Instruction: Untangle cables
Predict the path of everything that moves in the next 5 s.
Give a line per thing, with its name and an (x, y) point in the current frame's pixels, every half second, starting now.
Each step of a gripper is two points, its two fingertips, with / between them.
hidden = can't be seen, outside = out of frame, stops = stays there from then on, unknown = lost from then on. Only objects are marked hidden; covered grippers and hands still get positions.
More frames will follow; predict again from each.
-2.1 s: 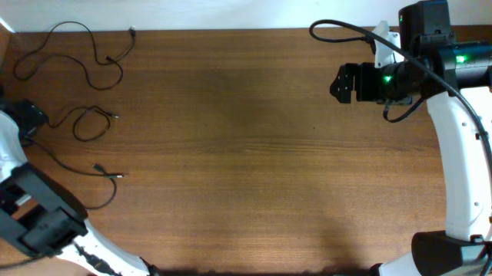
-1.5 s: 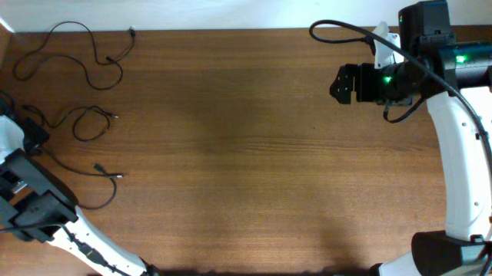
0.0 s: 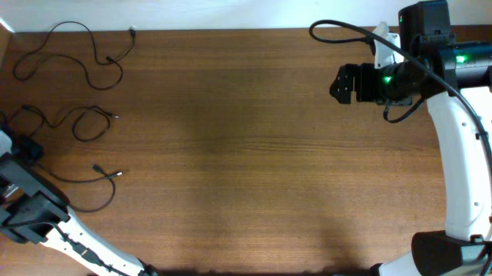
black cable with crossed plug ends: (66, 181) (58, 170) (58, 170) (58, 170) (58, 171) (57, 178) (55, 188) (53, 194) (51, 199) (49, 204) (49, 204)
robot's left gripper: (24, 172)/(36, 161) outside/(1, 126) (7, 171)/(23, 153) (7, 197)/(20, 181) (11, 189)/(21, 175) (11, 204)/(11, 204) (6, 227)/(6, 227) outside/(9, 214) outside/(9, 186) (65, 98)/(86, 71) (199, 80)/(234, 79)
robot's right gripper: (332, 91)/(371, 93) (332, 92)/(371, 94) (332, 92)/(372, 94) (332, 92)/(371, 94) (332, 92)/(371, 94) (332, 92)/(372, 94) (332, 92)/(372, 94) (332, 91)/(371, 93) (332, 90)/(371, 92) (332, 86)/(371, 88) (337, 104)/(378, 107)

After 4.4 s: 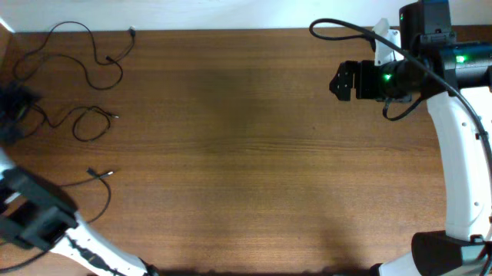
robot's left gripper: (30, 124)/(47, 92) (186, 78)/(220, 73) (212, 83)/(248, 87) stops
robot's right gripper: (332, 86)/(371, 89) (333, 99)/(373, 102) (374, 164)/(425, 163) (362, 212)/(408, 211) (361, 190)/(406, 189) (362, 172)/(404, 173) (360, 167)/(402, 164) (357, 165)/(399, 162) stops

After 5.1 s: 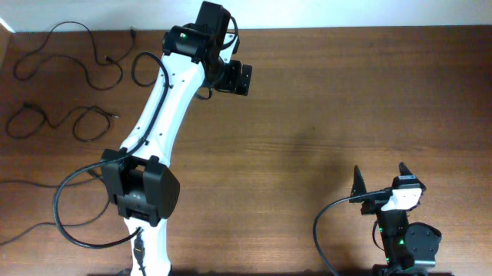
robot's left gripper: (211, 83)/(247, 87) (211, 83)/(247, 87) (211, 83)/(247, 87) (211, 83)/(247, 87) (211, 84)/(247, 88) (212, 99)/(248, 104) (198, 117)/(238, 127) (167, 166)/(209, 179) (152, 184)/(193, 189) (151, 174)/(191, 179) (146, 163)/(187, 168)

